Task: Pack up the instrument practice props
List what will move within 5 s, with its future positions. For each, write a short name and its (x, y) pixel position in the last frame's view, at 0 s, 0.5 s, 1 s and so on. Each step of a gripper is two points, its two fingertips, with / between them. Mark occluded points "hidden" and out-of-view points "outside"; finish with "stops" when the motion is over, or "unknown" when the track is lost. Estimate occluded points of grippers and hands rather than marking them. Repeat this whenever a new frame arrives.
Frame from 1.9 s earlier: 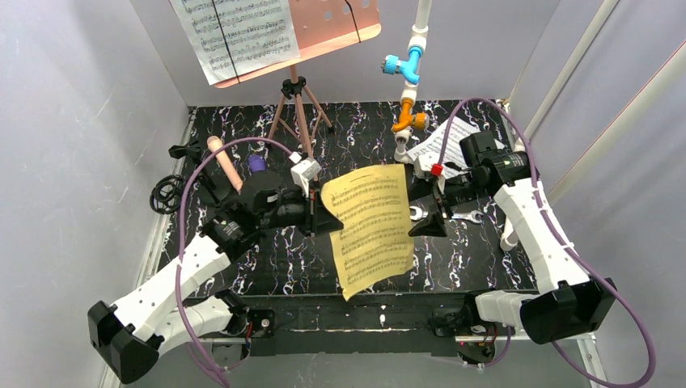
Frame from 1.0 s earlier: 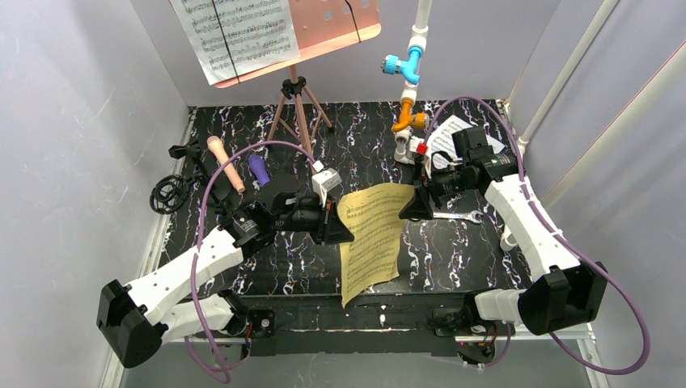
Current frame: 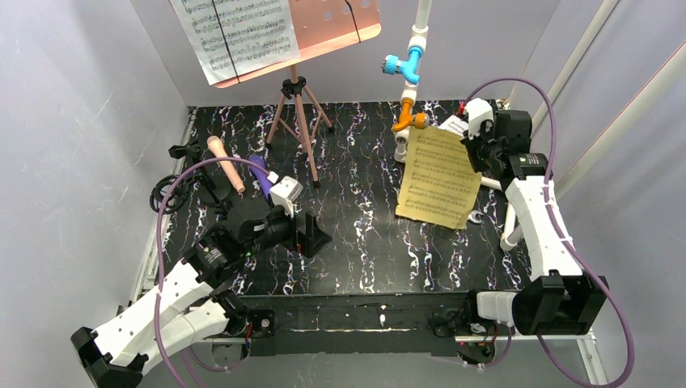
yellow music sheet: (439, 177) (443, 163) (446, 149) (449, 148) stops
left gripper: (331, 238)/(309, 257) (327, 238)/(305, 258) (324, 239)/(302, 259) (320, 237)/(298, 259) (313, 222)/(294, 248) (297, 176)/(290, 213) (257, 115)/(248, 148) (230, 74)/(217, 104) (227, 73)/(217, 100) (227, 70)/(217, 97) (224, 70)/(214, 95)
right gripper: (469, 161)/(467, 154) (467, 141)/(465, 135) (465, 122)/(463, 116) (459, 125)/(457, 118) (448, 148)/(448, 137) (426, 194)/(437, 172) (420, 206)/(431, 185) (419, 211)/(428, 191) stops

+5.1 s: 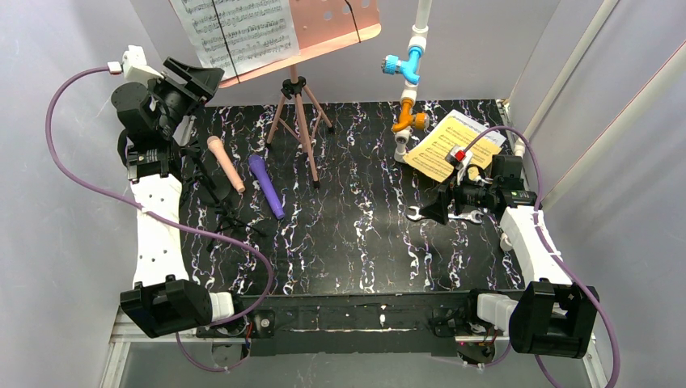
white music sheet: (238, 30) (238, 30) (238, 30) (237, 31) (231, 32) (209, 35) (170, 38) (157, 45) (177, 77) (287, 164) (348, 224)
left gripper: (223, 70)/(213, 94) (223, 73)/(212, 96) (225, 66)/(213, 93) (226, 57)/(213, 87) (219, 55)/(210, 77) (199, 65)/(197, 70) (165, 76)/(170, 79) (169, 89)/(174, 92) (200, 122)/(204, 125) (295, 189)/(293, 193) (336, 242)/(333, 247)
right gripper: (419, 212)/(428, 192) (419, 212)/(428, 192) (419, 212)/(428, 192) (419, 212)/(428, 192) (419, 212)/(428, 192) (419, 212)/(428, 192) (419, 212)/(428, 192) (419, 212)/(428, 192) (419, 214)/(428, 193) (417, 220)/(431, 197) (419, 231)/(426, 205)

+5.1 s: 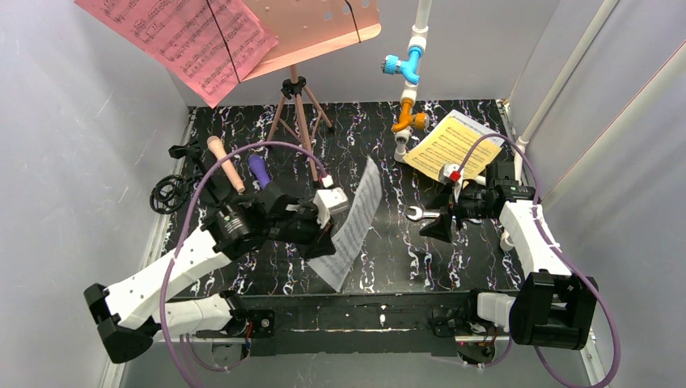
white music sheet: (352, 227) (352, 242) (360, 240) (369, 239) (387, 219) (429, 169) (446, 149) (447, 145) (450, 145) stops
left gripper: (336, 250)/(332, 254) (324, 257)/(320, 260) (330, 259)/(325, 263) (331, 257)/(325, 262) (328, 248)/(315, 265) (319, 242)/(300, 271) (311, 248)/(292, 274) (310, 249)/(290, 275) (309, 249)/(286, 277) (311, 248)/(287, 277) (314, 243)/(292, 271)
right gripper: (419, 233)/(426, 207) (412, 244)/(413, 216) (407, 235)/(407, 206) (403, 228)/(406, 214) (418, 209)/(421, 203) (463, 165)/(462, 159) (472, 132)/(469, 125) (458, 129)/(456, 122) (452, 144)/(444, 127) (449, 162)/(438, 134) (447, 180)/(439, 150)

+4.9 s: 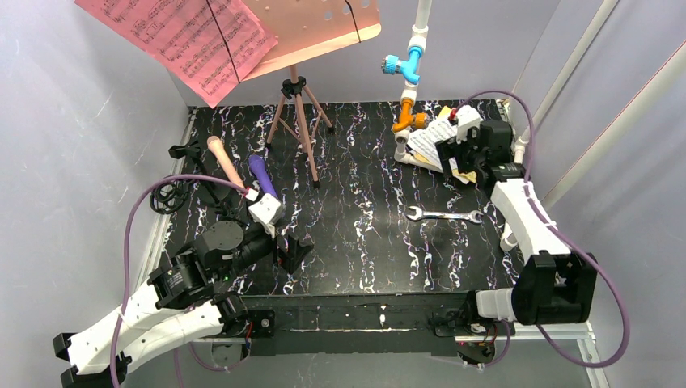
pink music sheet: (184, 30) (184, 30) (184, 30) (184, 30) (184, 30) (185, 30) (186, 30) (186, 32) (174, 39) (173, 51) (213, 72)
left gripper: (314, 245)/(292, 273) (314, 226)/(295, 254) (299, 182)/(286, 212) (249, 110)/(242, 145) (203, 74)/(203, 111) (187, 62)/(191, 99) (177, 41)/(183, 78) (173, 40)/(177, 58) (157, 49)/(161, 54) (130, 60)/(134, 64) (140, 65)/(143, 71)
right gripper: (448, 176)/(436, 145) (438, 197)/(445, 173) (426, 210)/(440, 190) stops

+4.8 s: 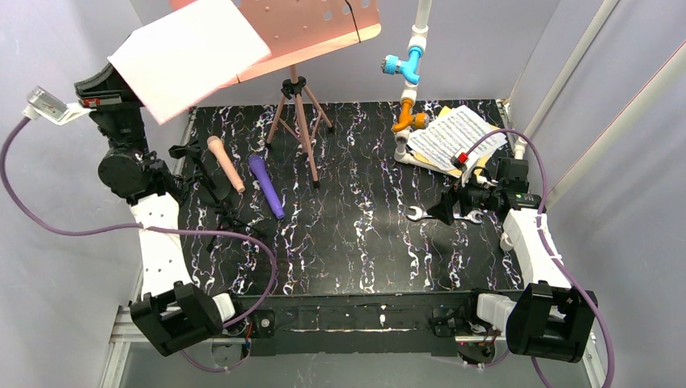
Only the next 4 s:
pink music sheet: (190, 57) (250, 97) (323, 179) (361, 220) (373, 227) (393, 212) (388, 218) (391, 223) (393, 224)
left gripper: (115, 61)/(119, 66) (179, 71)/(180, 78) (275, 140)/(273, 145) (329, 182)/(327, 186) (344, 194)/(342, 199) (370, 207)/(369, 211) (374, 212)/(372, 216) (377, 215)/(374, 220) (378, 215)/(375, 221)
right gripper: (426, 211)/(439, 192) (426, 211)/(439, 192) (422, 225)/(431, 201) (421, 234)/(424, 206) (419, 238)/(421, 207) (416, 232)/(433, 204) (416, 221)/(431, 201) (417, 211)/(426, 200) (419, 206)/(422, 201)

